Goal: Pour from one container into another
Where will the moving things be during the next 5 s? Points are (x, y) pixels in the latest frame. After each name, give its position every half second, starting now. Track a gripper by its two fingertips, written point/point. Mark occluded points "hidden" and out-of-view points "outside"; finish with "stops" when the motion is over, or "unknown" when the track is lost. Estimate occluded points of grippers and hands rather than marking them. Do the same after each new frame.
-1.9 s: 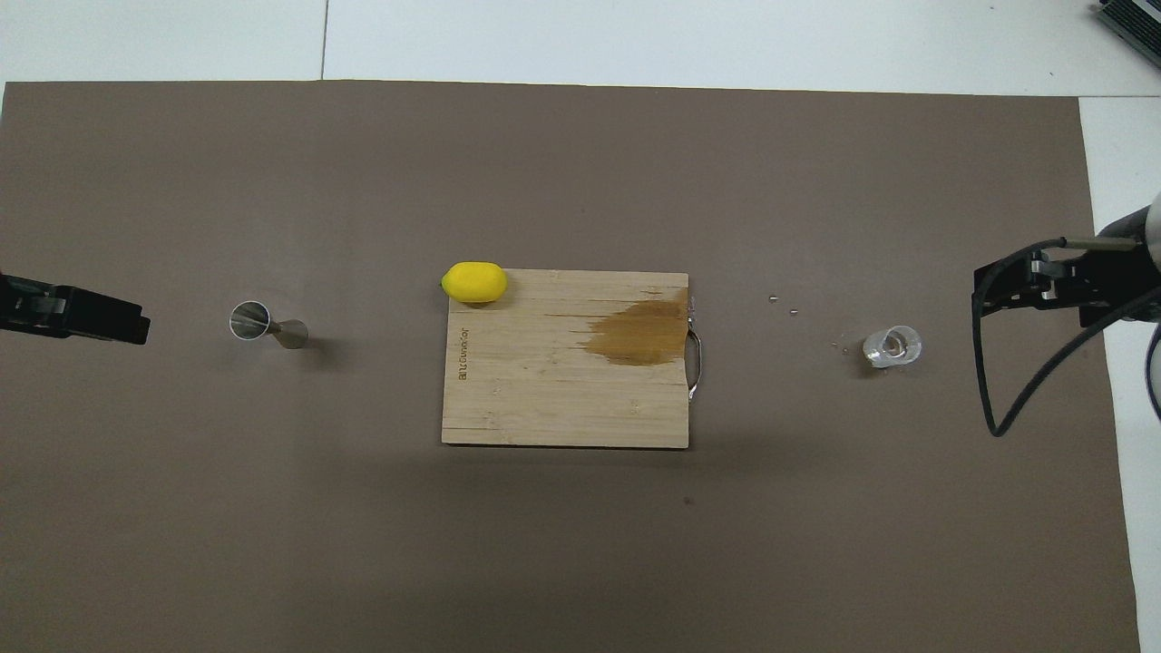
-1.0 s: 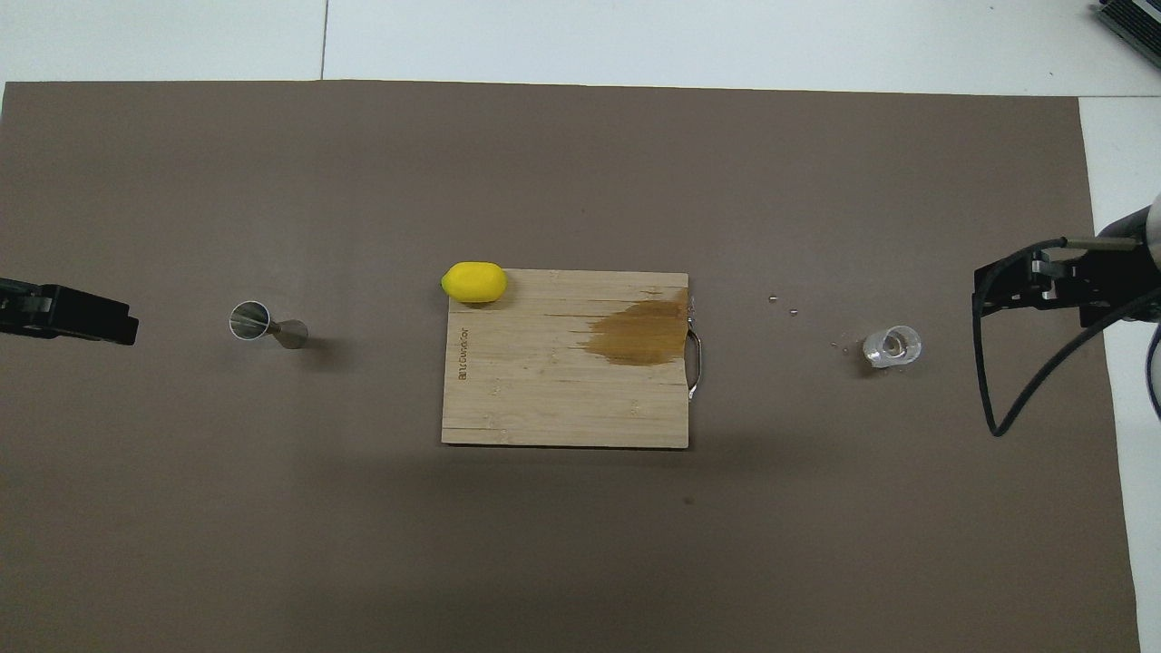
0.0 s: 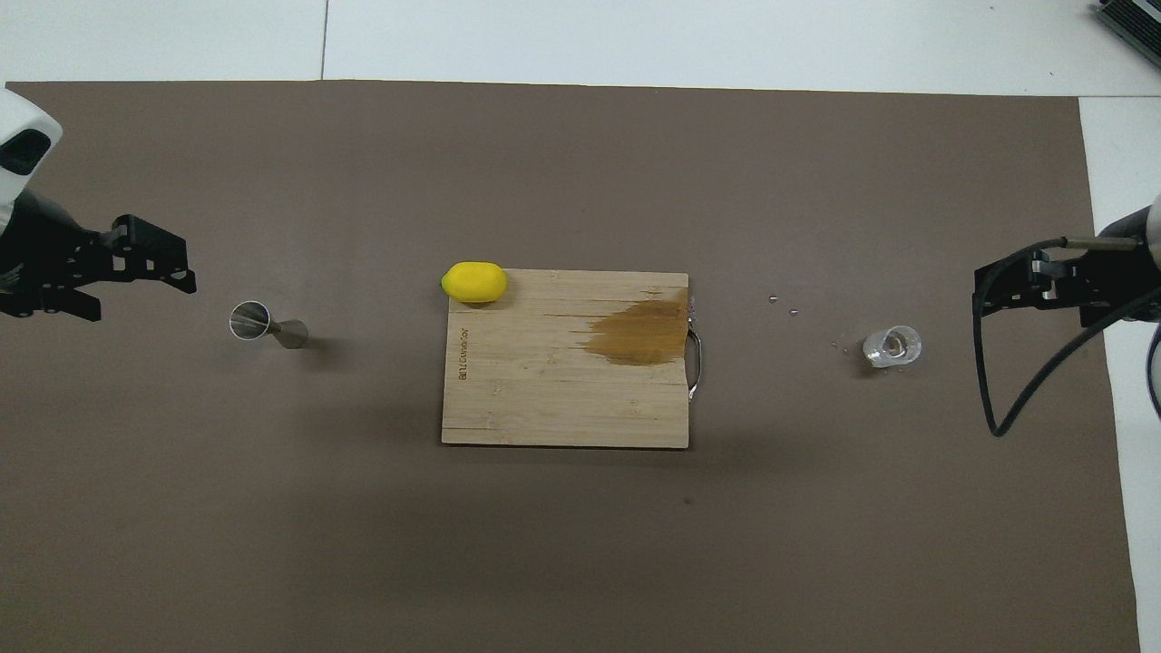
metal jigger: (267, 326) (267, 326) (267, 326) (267, 326) (267, 326) (267, 326) (267, 326) (267, 326) (267, 326) (265, 323) (269, 303)
robot's left gripper: (192, 254)/(131, 312) (188, 253)/(184, 332) (204, 273)/(224, 343) (217, 278)/(239, 340) (236, 298)/(255, 356) (246, 306)/(263, 359) (246, 301)/(264, 349) (237, 286)/(256, 334) (244, 285)/(262, 333) (250, 292)/(263, 325) (256, 265)/(268, 301)

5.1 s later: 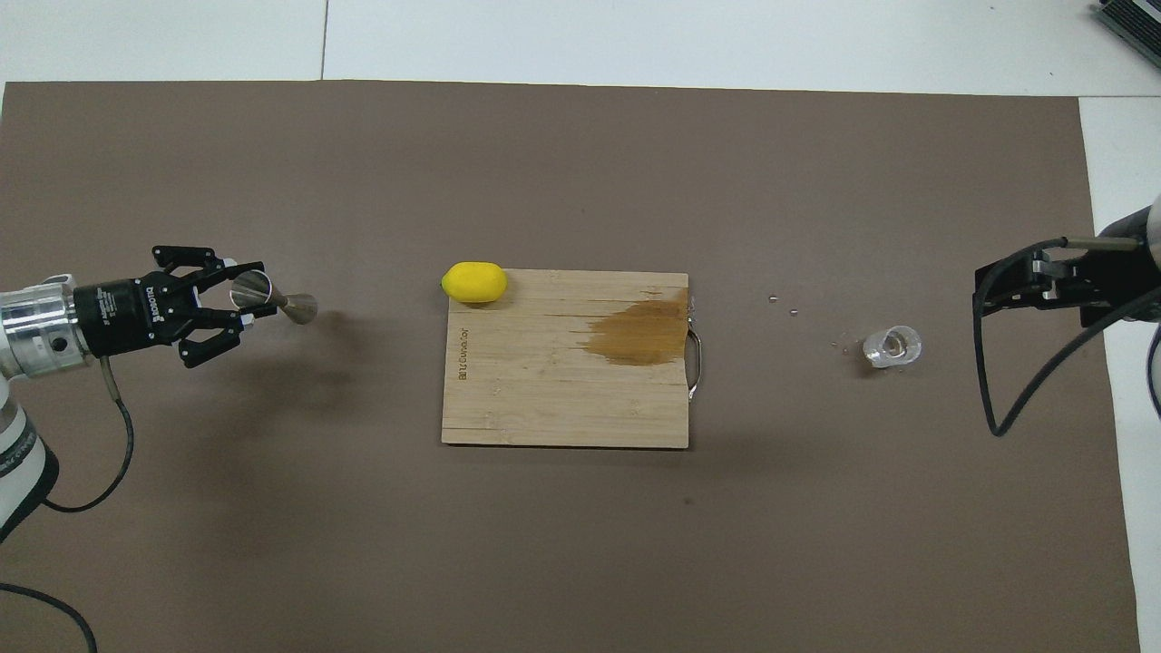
metal jigger: (270, 298) (450, 253) (544, 276) (638, 300) stops
robot's left gripper: (272, 244)/(283, 281) (455, 216)/(468, 257) (619, 256)/(636, 292) (650, 273)/(666, 306) (648, 273)/(665, 308) (610, 252)/(639, 316) (545, 255)/(558, 336) (353, 145)/(359, 235) (188, 77)/(176, 166) (198, 199)/(114, 222) (138, 295)/(38, 292)
robot's right gripper: (1084, 315)/(982, 305) (1091, 313)/(989, 295) (1084, 310)/(991, 267) (1047, 316)/(996, 245) (1005, 324)/(980, 249) (981, 327)/(967, 260) (939, 361)/(922, 300) (916, 376)/(903, 315) (899, 373)/(891, 313) (885, 376)/(880, 325) (881, 367)/(878, 334)

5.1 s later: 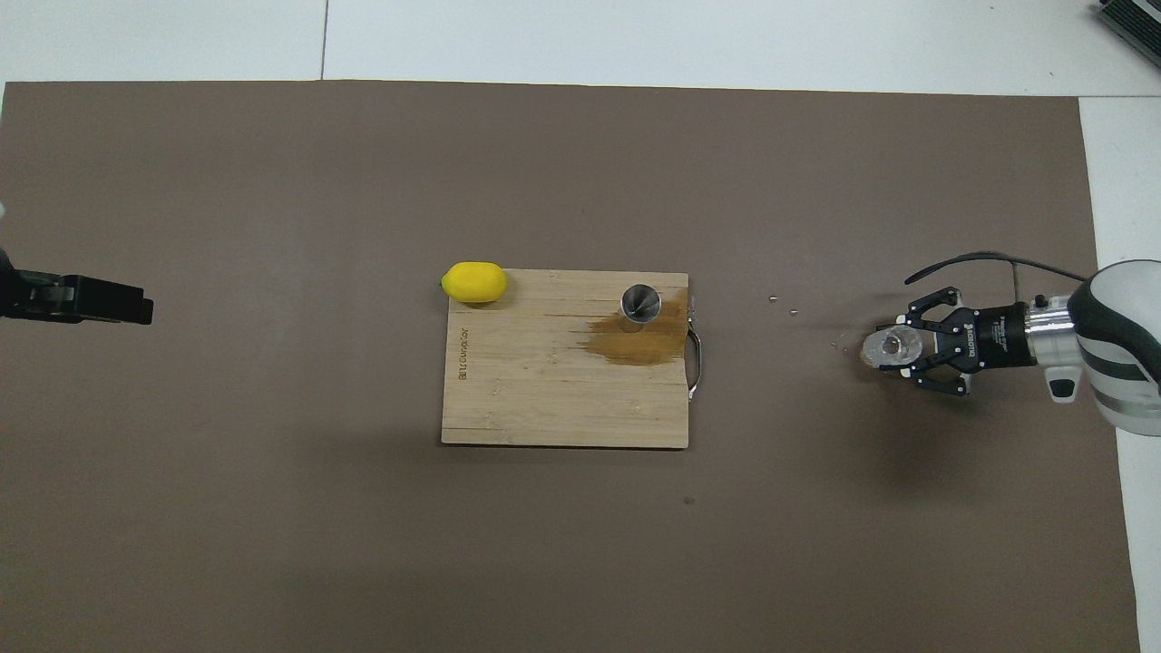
clear shot glass: (891, 346) (834, 314) (776, 286) (731, 274) (698, 267) (669, 270) (659, 278) hidden hidden (660, 288) (663, 287)
robot's right gripper: (881, 364)/(878, 331) (821, 331)/(820, 296) (770, 309)/(769, 273) (730, 301)/(729, 263) (704, 294)/(703, 256) (681, 289)/(681, 250) (681, 293)/(676, 255) (687, 300)/(677, 264) stops

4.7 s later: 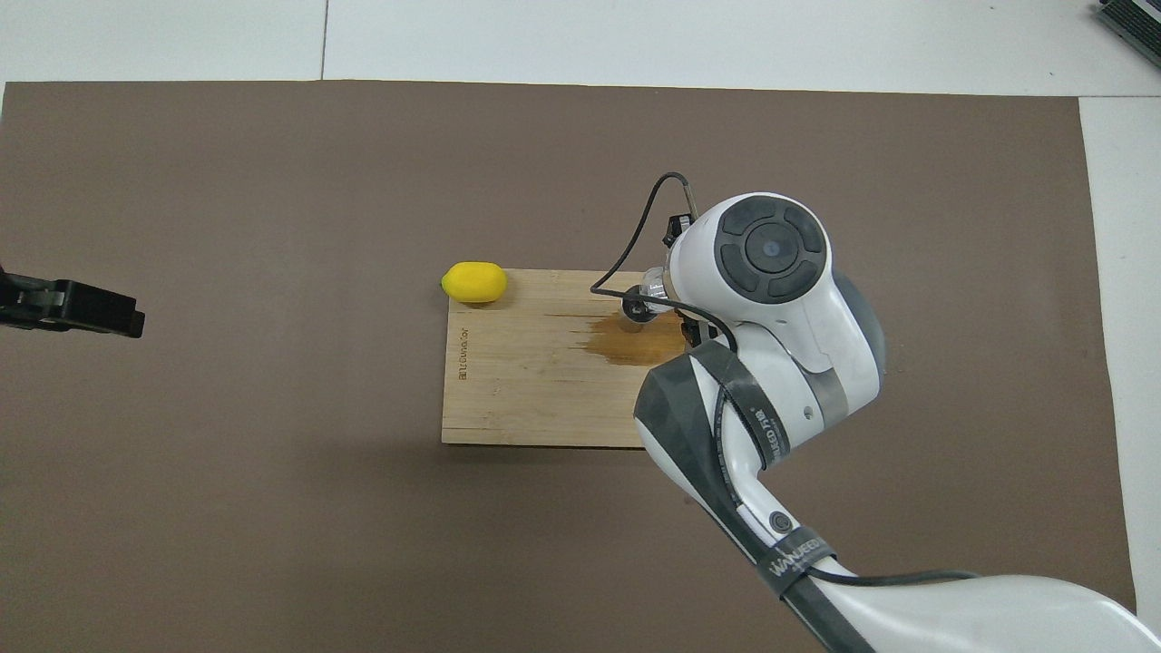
clear shot glass: (660, 288) (664, 286) (690, 273) (763, 272) (838, 293) (870, 317) (873, 330) stops
robot's right gripper: (683, 304)/(676, 265) (680, 304)/(676, 266) (689, 297)/(687, 258) (755, 292)/(756, 255) (846, 321)/(844, 287) (867, 339)/(865, 306) (861, 351)/(859, 318) (874, 365)/(870, 313) (928, 358)/(928, 294) (933, 377)/(903, 318) (920, 361)/(857, 340)

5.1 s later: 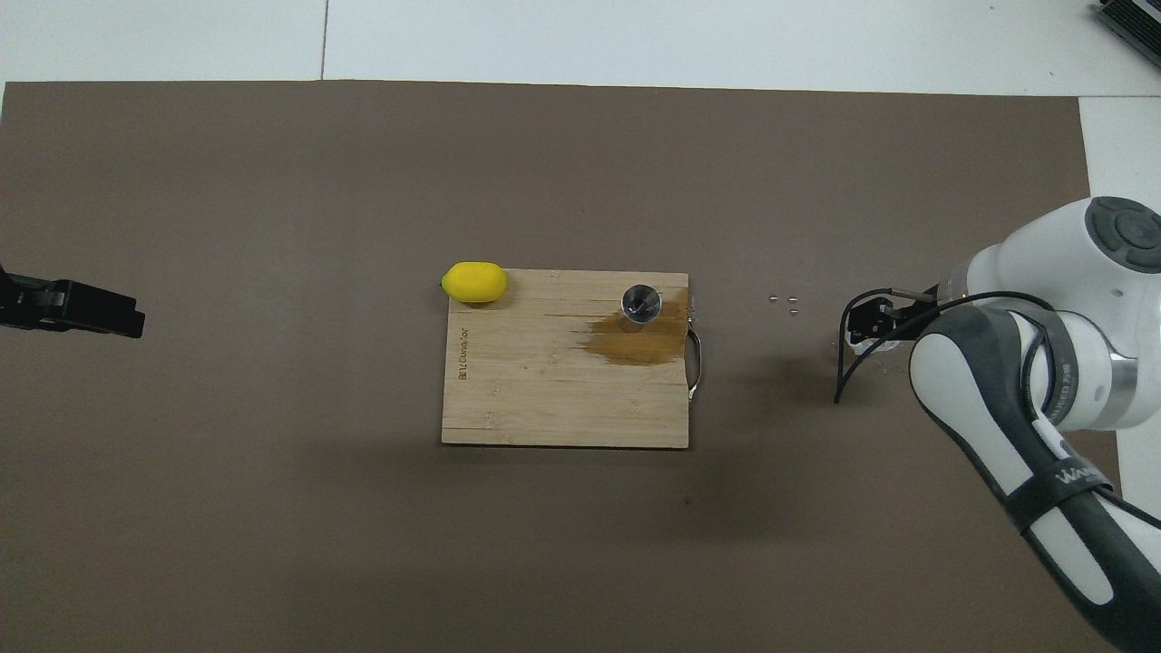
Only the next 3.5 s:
robot's right gripper: (922, 352)/(855, 335) (928, 338)/(850, 333) (1011, 309)/(914, 302) (1042, 307)/(941, 307) (1056, 315)/(956, 314) (1054, 328)/(953, 323) (1052, 329)/(951, 322) (1041, 328)/(942, 320)

